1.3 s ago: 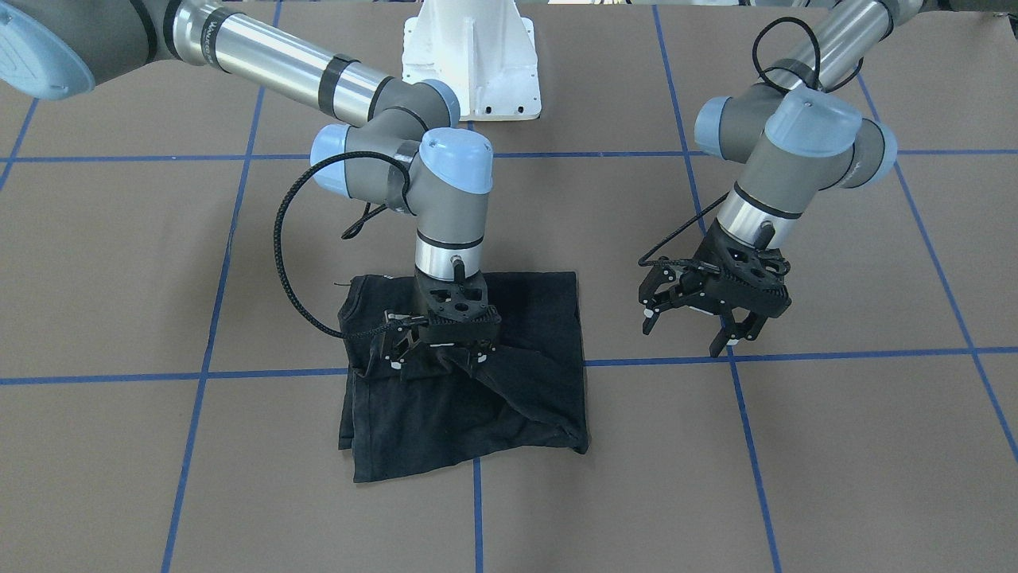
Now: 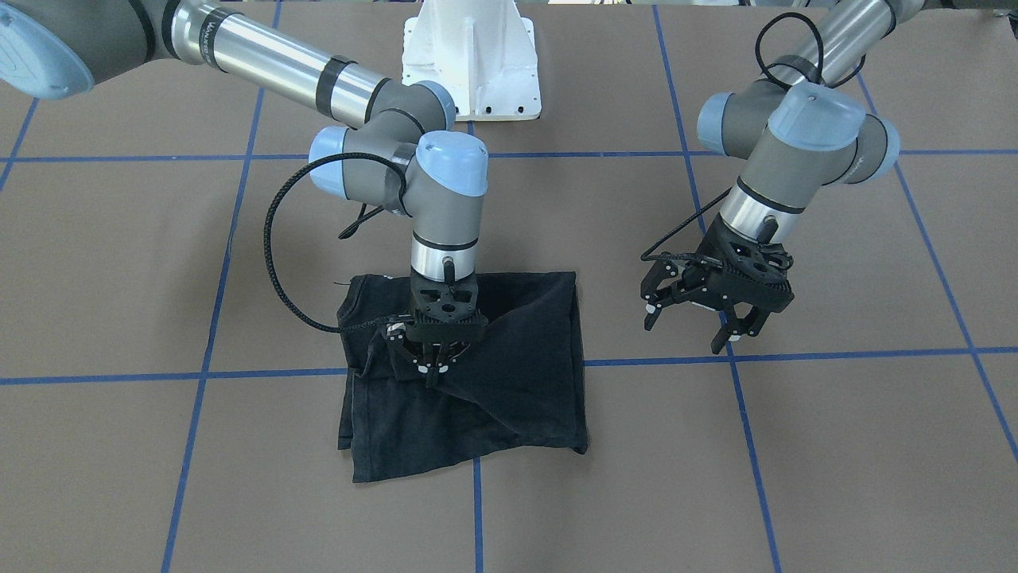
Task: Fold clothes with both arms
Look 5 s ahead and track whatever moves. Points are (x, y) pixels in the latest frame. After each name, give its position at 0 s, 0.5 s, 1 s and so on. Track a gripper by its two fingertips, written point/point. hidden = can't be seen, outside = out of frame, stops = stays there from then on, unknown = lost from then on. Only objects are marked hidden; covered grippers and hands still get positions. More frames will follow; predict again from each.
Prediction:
black folded garment: (463, 371) (449, 382) stops
robot's left gripper: (711, 349)/(649, 327) (710, 349)/(649, 327) (712, 345)/(651, 323) (749, 316)/(686, 294) (860, 271)/(785, 248) outside/(950, 230) outside outside outside outside outside
robot's right gripper: (433, 384)/(432, 384) (404, 429)/(403, 429) (442, 425)/(406, 425) (424, 366)/(354, 364) (293, 279)/(216, 282) (123, 236)/(42, 249) outside outside outside outside outside

